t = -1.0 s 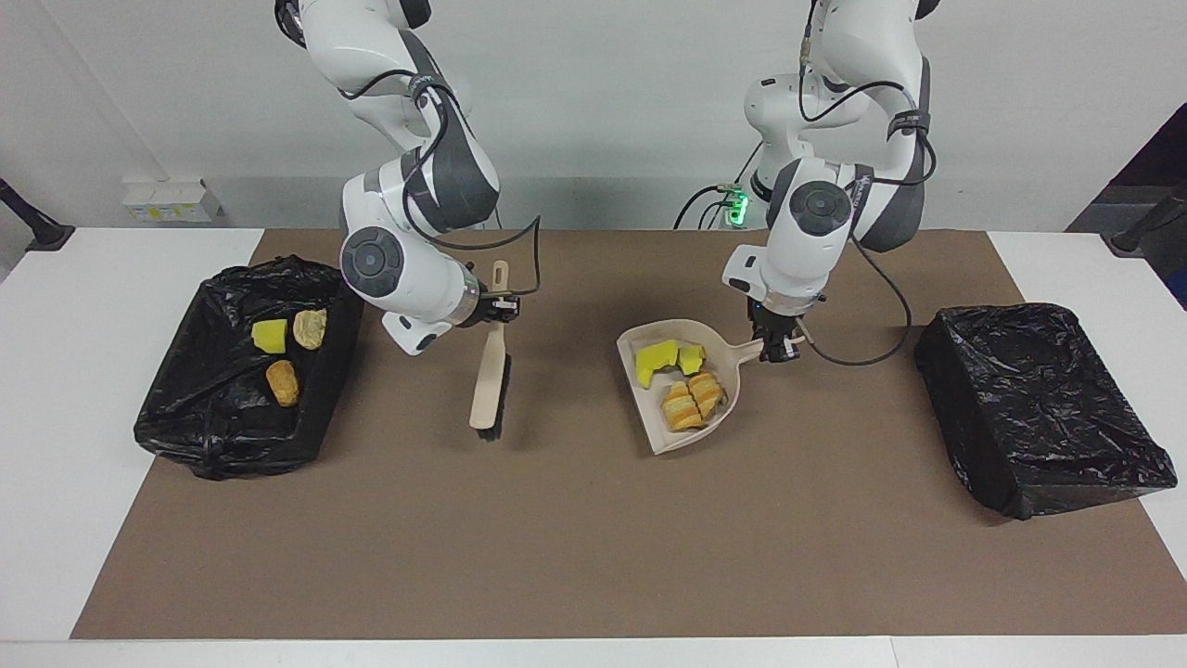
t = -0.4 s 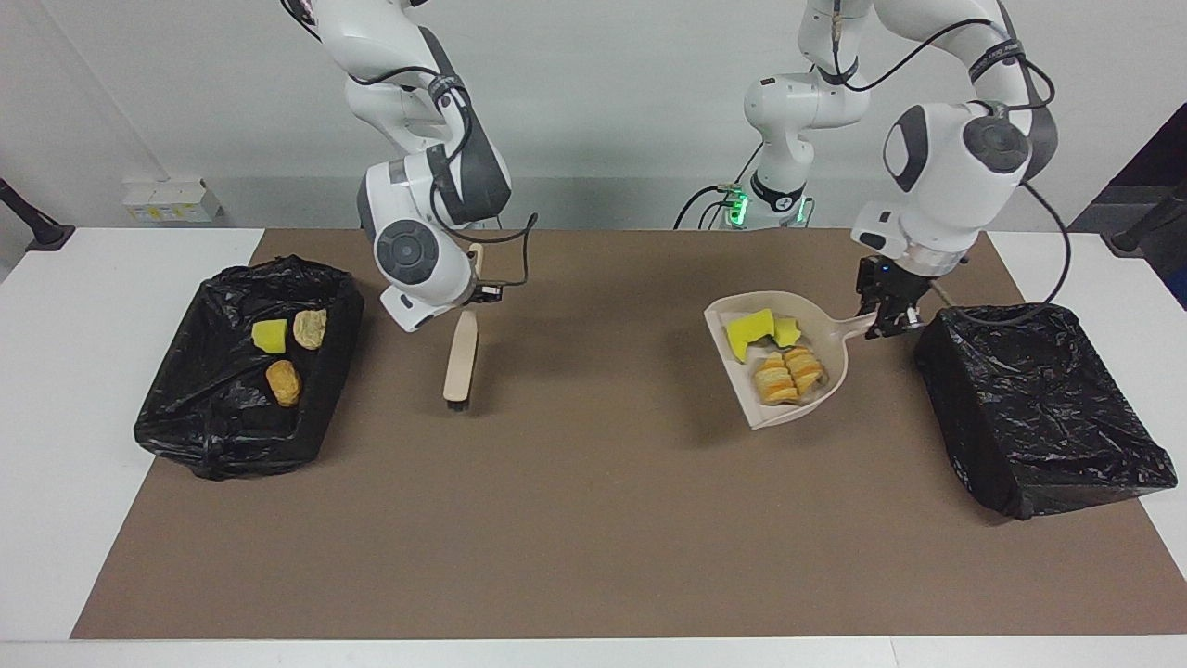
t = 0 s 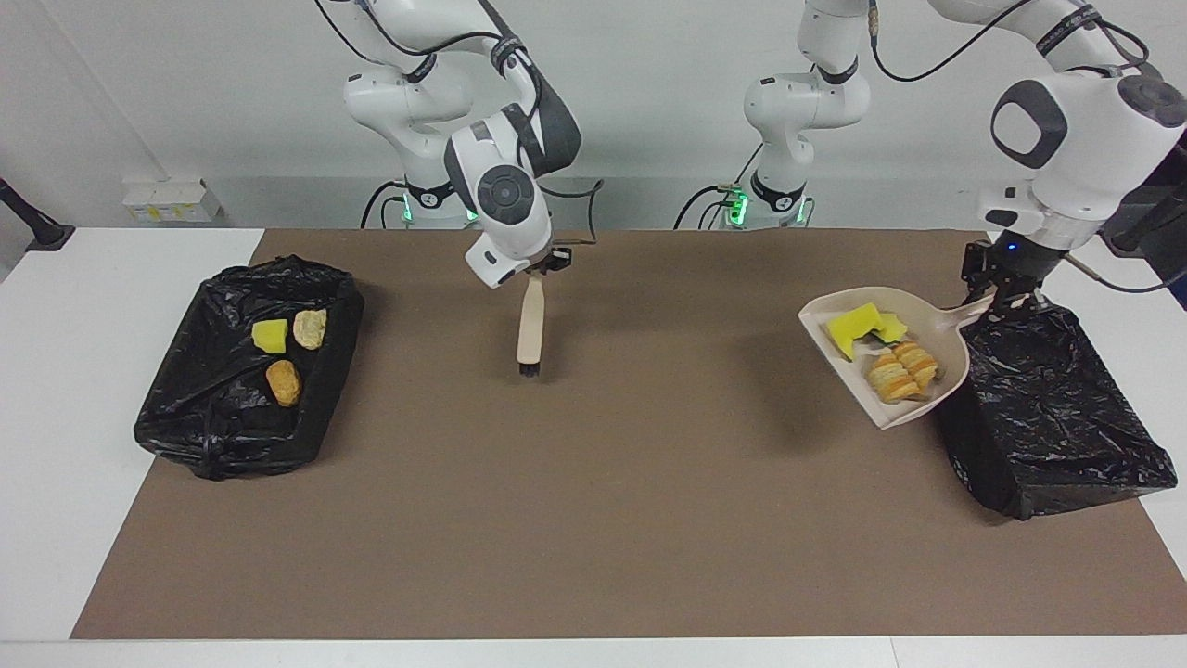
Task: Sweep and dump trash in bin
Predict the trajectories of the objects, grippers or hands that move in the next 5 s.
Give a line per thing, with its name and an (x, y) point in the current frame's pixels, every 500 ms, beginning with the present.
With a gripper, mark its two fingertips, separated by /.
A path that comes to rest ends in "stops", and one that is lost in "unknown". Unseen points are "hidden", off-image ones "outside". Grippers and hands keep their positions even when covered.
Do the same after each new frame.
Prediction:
beige hand brush: (532, 315) (583, 294) (623, 273) stops
beige dustpan: (888, 353) (966, 345) (1058, 355) (1098, 355) (1114, 337) (1118, 324) (1054, 351) (936, 402) (836, 440) (713, 453) (655, 451)
large yellow sponge piece: (851, 327) (922, 321) (999, 335) (1014, 349) (1005, 348) (1008, 349) stops
small yellow sponge piece: (890, 328) (959, 323) (1039, 333) (1056, 338) (1043, 332) stops
striped pastry piece: (892, 379) (974, 371) (1059, 384) (1069, 394) (1027, 403) (1003, 416) (1003, 416) hidden (1003, 416) stops
striped pastry piece: (916, 364) (996, 356) (1084, 369) (1098, 377) (1053, 386) (1026, 401) (1026, 401) hidden (1026, 401) stops
robot's left gripper: (971, 309)/(985, 323) (1095, 299)/(1112, 312) (1178, 312)/outside outside outside outside (1175, 289)/outside (991, 340)/(1009, 353) (820, 362)/(839, 368) (687, 372)/(705, 373) (622, 367)/(639, 368)
robot's right gripper: (532, 270)/(545, 270) (603, 238)/(615, 237) (615, 242)/(627, 241) (605, 247)/(644, 244) (535, 294)/(584, 294) (431, 321)/(486, 320) (329, 326)/(390, 328) (268, 301)/(329, 310) (250, 249)/(313, 258) (242, 245)/(306, 253) (262, 251)/(327, 256)

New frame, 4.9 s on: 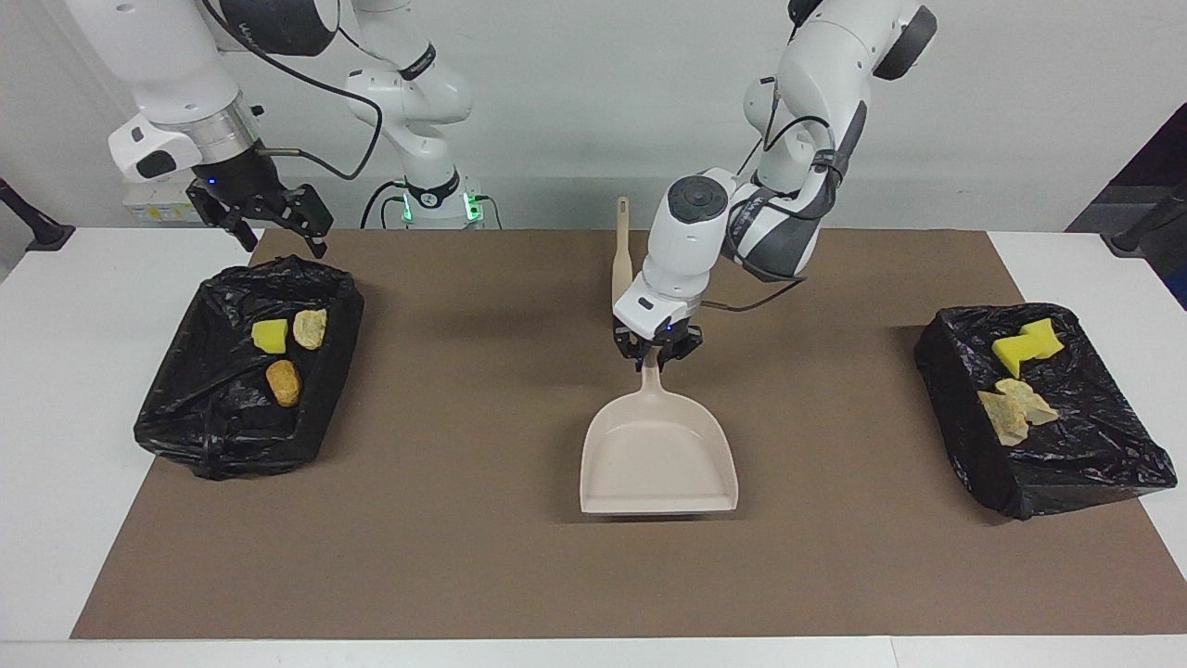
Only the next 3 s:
beige dustpan: (657, 451) (648, 449) (626, 444) stops
robot's left gripper: (630, 368)/(647, 368) (612, 369)/(628, 369) (608, 358)/(657, 358) (715, 302)/(770, 300) (829, 273)/(890, 274) (887, 233)/(953, 237) (905, 230)/(971, 233)

